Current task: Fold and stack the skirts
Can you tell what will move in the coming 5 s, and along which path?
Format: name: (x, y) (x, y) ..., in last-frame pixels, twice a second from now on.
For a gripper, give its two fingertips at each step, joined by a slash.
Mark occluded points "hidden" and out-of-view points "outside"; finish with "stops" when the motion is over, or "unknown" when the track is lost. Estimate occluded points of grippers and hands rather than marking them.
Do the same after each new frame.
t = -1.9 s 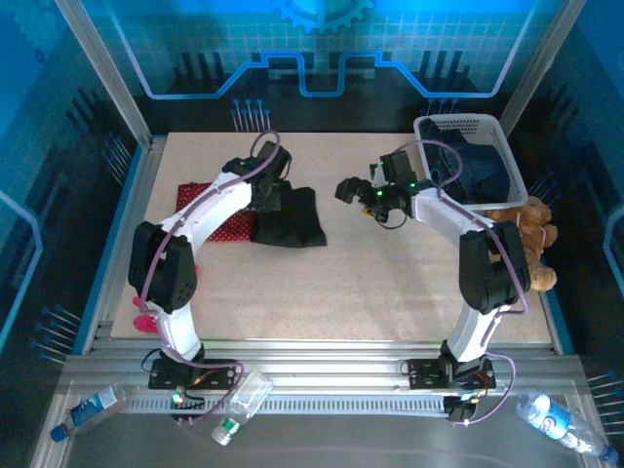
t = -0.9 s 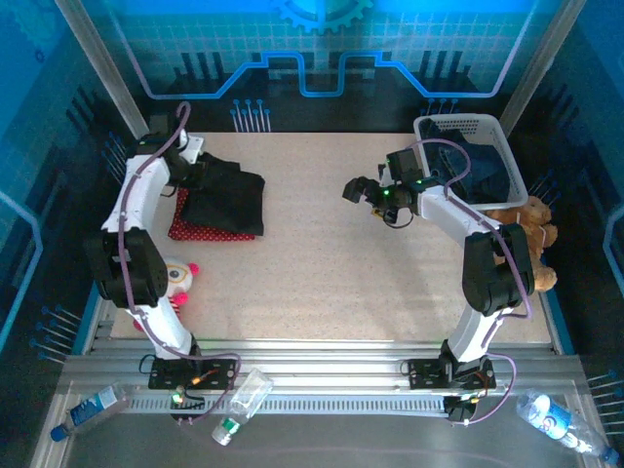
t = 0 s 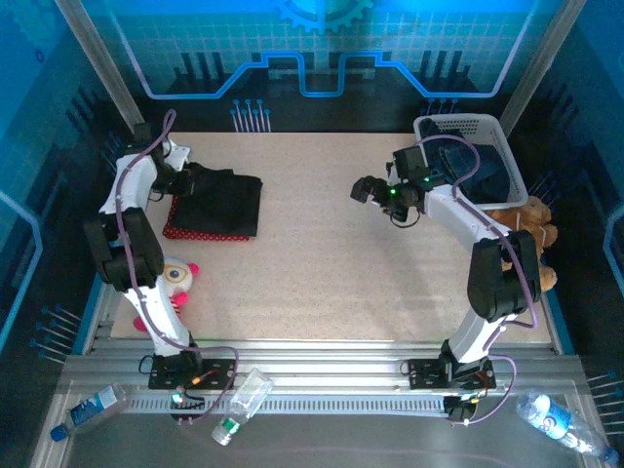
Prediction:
buttoned denim skirt: (474, 173) (474, 173) (474, 173) (472, 164) (457, 148) (406, 125) (361, 174) (351, 201) (356, 212) stops
robot's left gripper: (186, 190)/(188, 191) (145, 178)/(180, 174) (156, 205)/(182, 181) (159, 206)/(180, 180) (198, 198)/(219, 175) (209, 192)/(231, 172) (213, 192)/(235, 173) (241, 193)/(267, 181) (260, 218)/(284, 199) (262, 222)/(284, 201) (263, 225)/(285, 204)
robot's right gripper: (355, 197)/(382, 210) (377, 186)/(406, 199) (449, 164)/(484, 169) (466, 162)/(470, 162) (483, 98)/(485, 98) (406, 58)/(408, 58) (360, 102)/(362, 101) (392, 179)/(424, 181) (393, 228)/(421, 245) (391, 252)/(403, 270) (391, 255)/(401, 271)

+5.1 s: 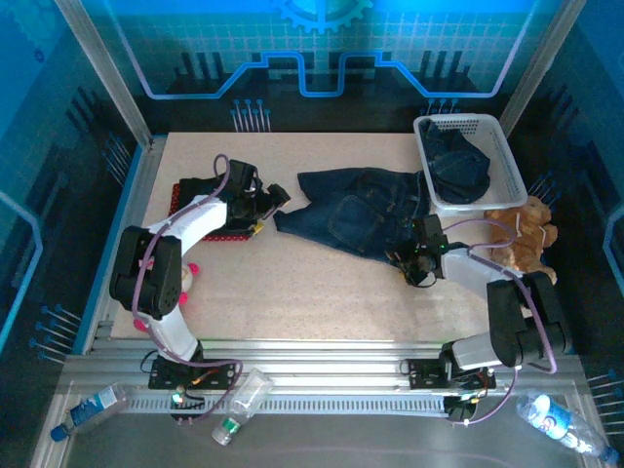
buttoned denim skirt: (357, 212) (355, 208) (355, 202) (356, 202) (355, 202) (352, 194) (351, 162) (346, 112) (342, 145) (337, 180) (337, 205)
robot's left gripper: (263, 225)/(285, 204) (263, 227)/(286, 207) (272, 237)/(293, 219) (292, 250)/(303, 225) (302, 225)/(303, 223) (292, 144)/(293, 144) (280, 96)/(281, 95) (280, 94)/(281, 93) (259, 249)/(290, 240) (282, 212)/(312, 201) (282, 248)/(308, 232)
robot's right gripper: (391, 256)/(401, 271) (395, 255)/(396, 255) (407, 225)/(408, 225) (409, 216)/(410, 217) (411, 207)/(412, 207) (430, 147)/(430, 147) (421, 110)/(422, 110) (419, 96)/(419, 96) (391, 232)/(412, 245) (361, 210)/(386, 223) (357, 227)/(384, 241)

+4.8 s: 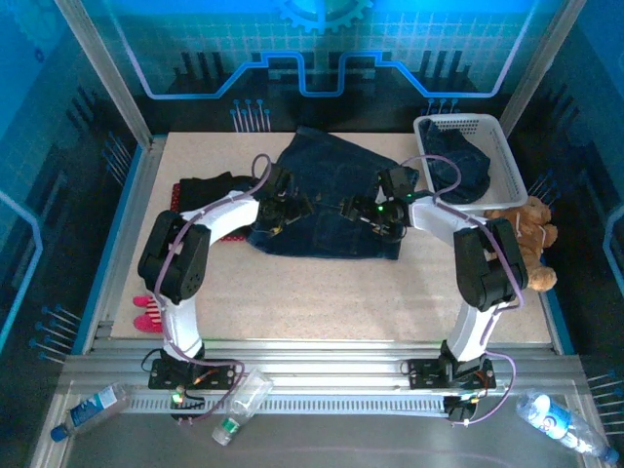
buttoned denim skirt: (334, 199) (340, 214) (344, 224) (344, 224) stops
robot's left gripper: (281, 228)/(308, 214) (298, 280)/(325, 266) (296, 211)/(321, 194) (304, 185)/(326, 167) (290, 185)/(312, 168) (287, 170)/(314, 154) (253, 218)/(279, 198) (244, 224)/(269, 202) (244, 224)/(268, 202) (240, 245)/(263, 221) (246, 304)/(263, 281)
robot's right gripper: (347, 214)/(373, 228) (376, 233)/(404, 248) (370, 202)/(397, 216) (360, 191)/(386, 205) (364, 205)/(390, 221) (395, 220)/(419, 241) (404, 248)/(422, 271) (407, 256)/(423, 279) (406, 257)/(418, 276) (411, 262)/(415, 267) (415, 257)/(416, 257)

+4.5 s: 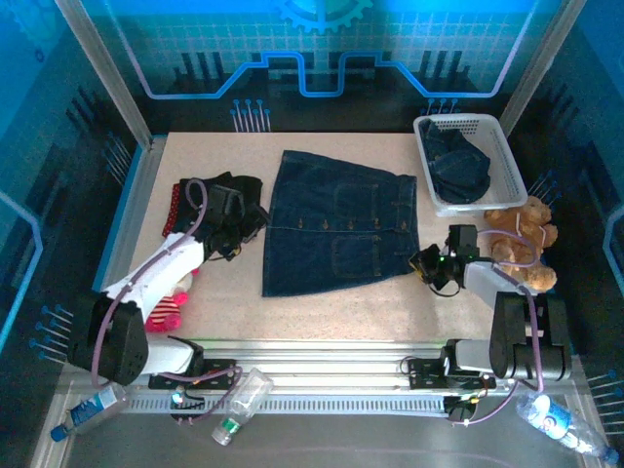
buttoned denim skirt: (338, 224) (339, 223) (339, 223) (338, 223) (333, 217) (326, 208) (325, 193) (327, 194) (332, 199) (337, 220) (335, 213)
robot's left gripper: (240, 244)/(263, 221) (245, 303)/(263, 280) (262, 305)/(274, 288) (272, 291)/(275, 287) (245, 274)/(246, 274) (245, 188)/(246, 187) (259, 152)/(260, 151) (259, 157)/(260, 157) (253, 193)/(253, 193) (245, 224)/(245, 223) (258, 175)/(259, 174)
robot's right gripper: (411, 262)/(415, 268) (415, 257)/(416, 257) (415, 258)/(415, 259) (415, 259)/(415, 259) (406, 263)/(407, 263) (408, 207)/(409, 207) (403, 180)/(403, 181) (397, 173)/(398, 173) (410, 198)/(410, 199) (421, 239)/(421, 240) (423, 214)/(423, 215)

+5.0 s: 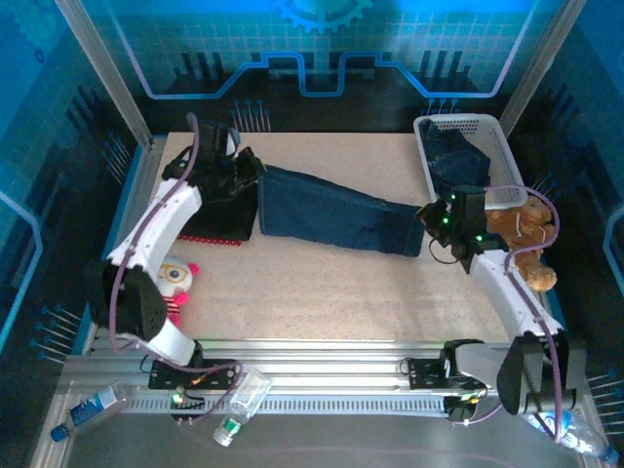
buttoned denim skirt: (335, 213) (338, 200) (337, 196) (340, 192) (340, 198) (339, 205) (334, 224) stops
robot's left gripper: (260, 171)/(261, 170) (274, 151)/(275, 150) (276, 154)/(277, 153) (265, 161)/(288, 148) (290, 165)/(312, 148) (294, 202)/(316, 186) (283, 219)/(307, 202) (287, 247)/(308, 225) (279, 249)/(301, 228) (285, 244)/(307, 223) (311, 230)/(333, 209)
robot's right gripper: (423, 213)/(424, 213) (424, 193)/(424, 193) (414, 185)/(414, 185) (405, 167)/(416, 180) (388, 162)/(408, 183) (382, 184)/(404, 203) (375, 209)/(400, 227) (363, 237)/(388, 255) (370, 233)/(396, 251) (389, 234)/(415, 253) (381, 202)/(405, 222)

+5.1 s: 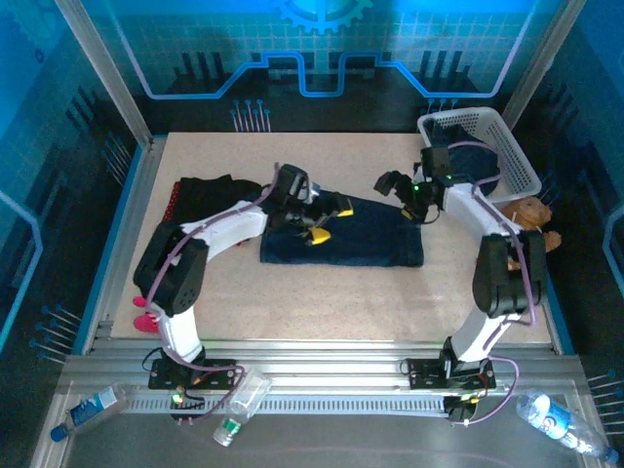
buttoned denim skirt: (337, 226) (337, 227) (337, 227) (337, 227) (337, 227) (338, 227) (337, 226) (329, 225) (313, 225) stops
robot's left gripper: (328, 235)/(349, 214) (337, 262)/(358, 241) (336, 238)/(359, 221) (330, 241)/(341, 237) (333, 259)/(342, 255) (335, 261)/(344, 257) (344, 266)/(347, 265) (332, 248)/(345, 241) (271, 250)/(279, 246) (276, 247)/(276, 247) (277, 246)/(277, 245)
robot's right gripper: (378, 191)/(402, 211) (372, 192)/(394, 211) (393, 201)/(416, 222) (403, 246)/(421, 271) (402, 249)/(414, 272) (408, 251)/(413, 263) (412, 248)/(412, 249) (387, 207)/(388, 208) (321, 205)/(323, 204) (301, 240)/(301, 238) (292, 242)/(293, 241)

